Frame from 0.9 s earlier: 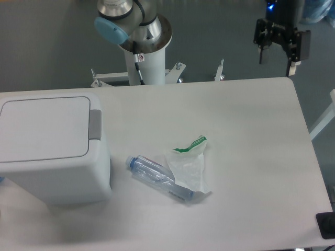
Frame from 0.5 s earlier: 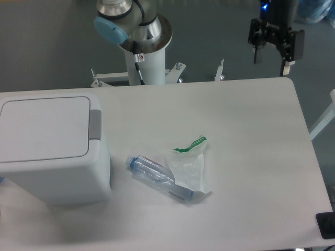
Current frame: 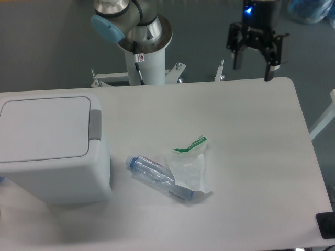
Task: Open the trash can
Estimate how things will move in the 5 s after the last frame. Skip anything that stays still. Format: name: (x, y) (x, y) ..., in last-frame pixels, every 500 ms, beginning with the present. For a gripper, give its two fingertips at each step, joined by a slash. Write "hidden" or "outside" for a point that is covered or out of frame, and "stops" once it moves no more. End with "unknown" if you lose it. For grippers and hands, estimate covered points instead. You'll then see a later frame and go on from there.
white trash can lid: (44, 129) (44, 129) (44, 129) (44, 129) (44, 129) (44, 129) (44, 129) (44, 129) (44, 126) (26, 122) (5, 119)
gripper: (273, 74)/(243, 65) (230, 88)/(196, 78) (188, 101)/(149, 94) (160, 119)/(121, 110) (144, 129)/(106, 118) (139, 135)/(102, 124) (134, 139)/(98, 127) (135, 139)/(99, 127) (137, 140)/(100, 129) stops

